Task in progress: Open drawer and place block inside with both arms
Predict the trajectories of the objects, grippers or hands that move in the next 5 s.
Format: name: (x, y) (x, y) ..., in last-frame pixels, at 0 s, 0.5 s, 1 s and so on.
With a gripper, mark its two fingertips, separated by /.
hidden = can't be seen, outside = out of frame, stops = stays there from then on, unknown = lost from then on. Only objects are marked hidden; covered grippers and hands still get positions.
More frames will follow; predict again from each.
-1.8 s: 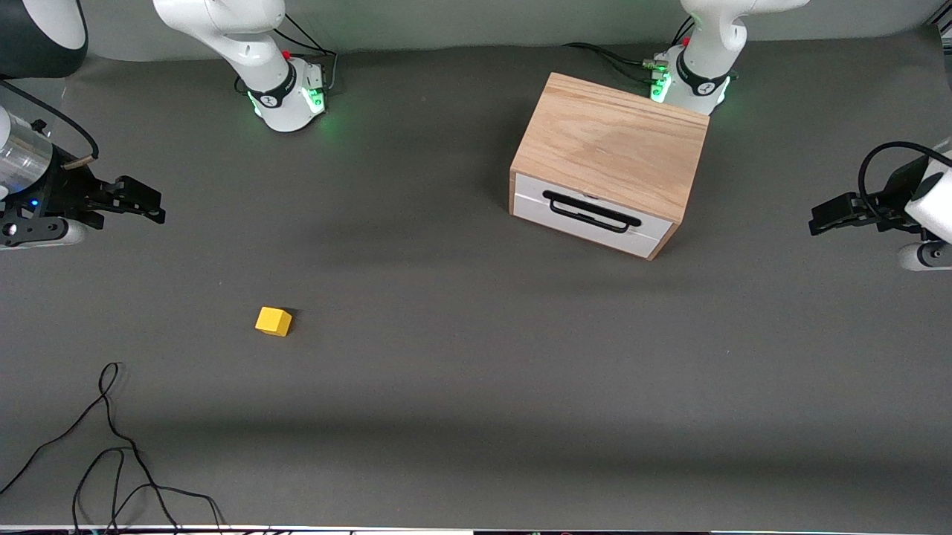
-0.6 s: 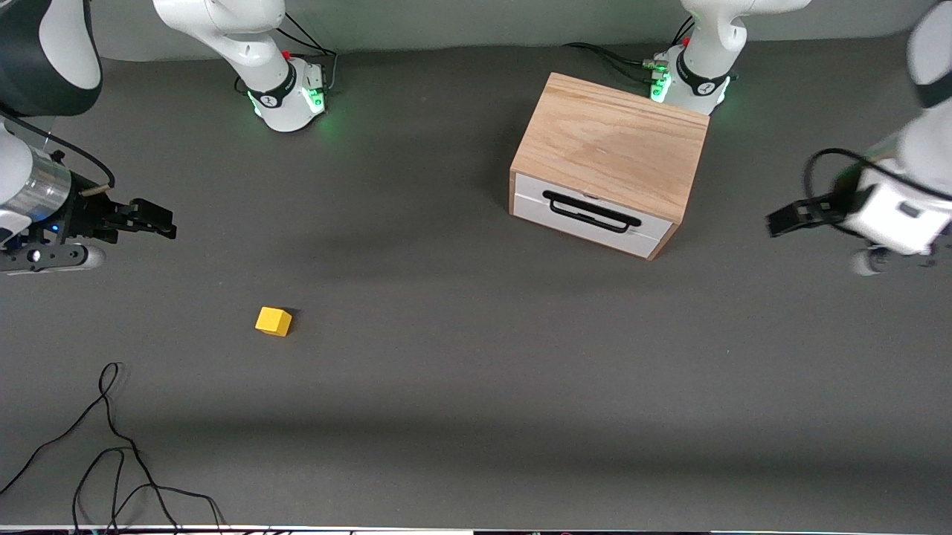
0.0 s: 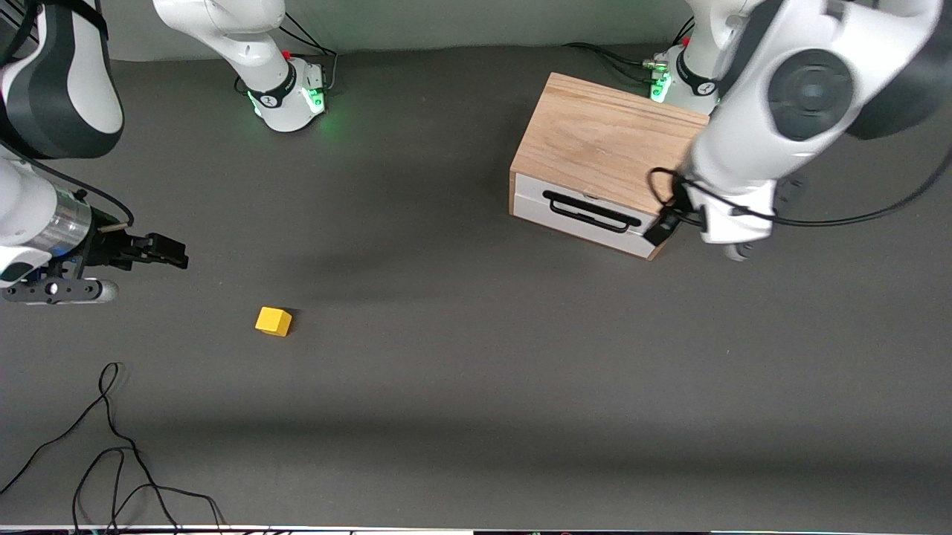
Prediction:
white-fronted wooden drawer: (598, 186) (598, 186) (598, 186) (598, 186) (598, 186) (598, 186) (598, 186) (598, 186) (593, 199) (588, 214) (584, 228)
robot's left gripper: (652, 231)/(686, 188) (598, 227)/(616, 178) (593, 245)/(608, 199) (586, 261)/(599, 219) (581, 261)/(593, 221) (581, 259)/(593, 219) (582, 255)/(593, 214) (581, 260)/(592, 220) (576, 279)/(588, 238) (570, 294)/(583, 253) (564, 317)/(576, 275)
robot's right gripper: (133, 265)/(184, 263) (142, 274)/(192, 274) (144, 276)/(193, 276) (144, 276)/(194, 276) (144, 276)/(194, 276) (145, 276)/(194, 276) (145, 276)/(194, 276) (145, 276)/(194, 276) (145, 276)/(194, 276) (147, 276)/(196, 276) (152, 285)/(201, 285)

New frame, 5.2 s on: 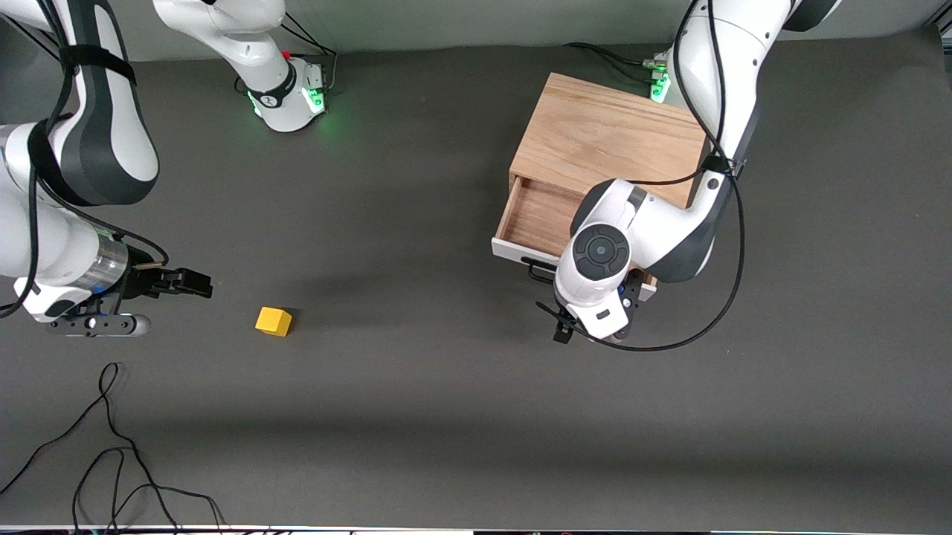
yellow block: (274, 321) (274, 321) (274, 321) (274, 321) (273, 322) (273, 323) (272, 324) (279, 318) (388, 282) (463, 251) hidden
robot's left gripper: (562, 329)/(574, 288) (563, 364)/(573, 321) (576, 379)/(589, 335) (695, 330)/(731, 288) (780, 271)/(832, 245) (795, 233)/(854, 224) (803, 232)/(866, 230) stops
robot's right gripper: (160, 292)/(208, 292) (190, 308)/(234, 308) (220, 324)/(260, 324) (239, 320)/(277, 321) (252, 325)/(288, 326) (264, 327)/(286, 328) (262, 331)/(283, 332) (265, 329)/(290, 333) (375, 283)/(402, 290) (498, 236)/(526, 241) (534, 243)/(559, 249)

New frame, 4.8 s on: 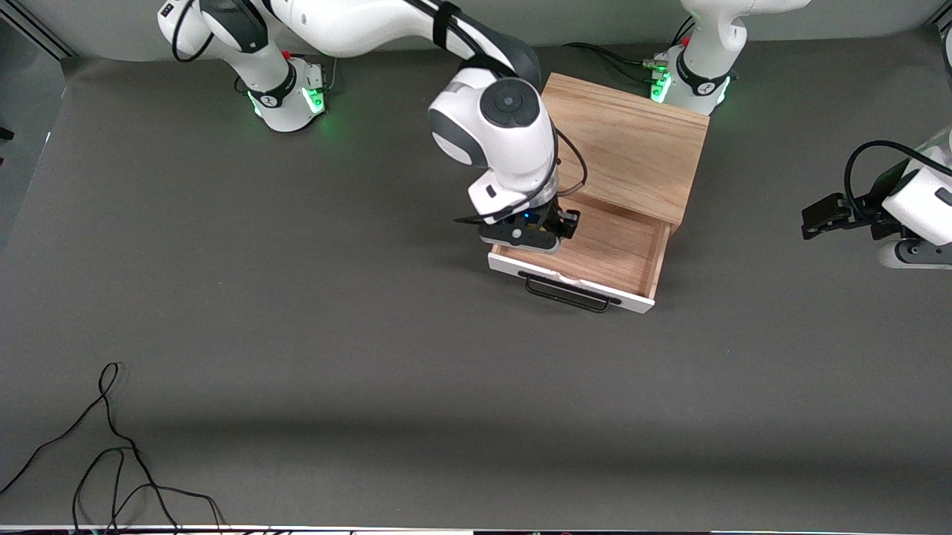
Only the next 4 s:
robot's right gripper: (530, 237)/(556, 242) (540, 239)/(564, 245) (542, 235)/(565, 242) (540, 233)/(568, 242) (537, 229)/(579, 242) (487, 247)/(534, 264) (325, 280)/(374, 297) (172, 281)/(217, 296) (120, 270)/(167, 279)

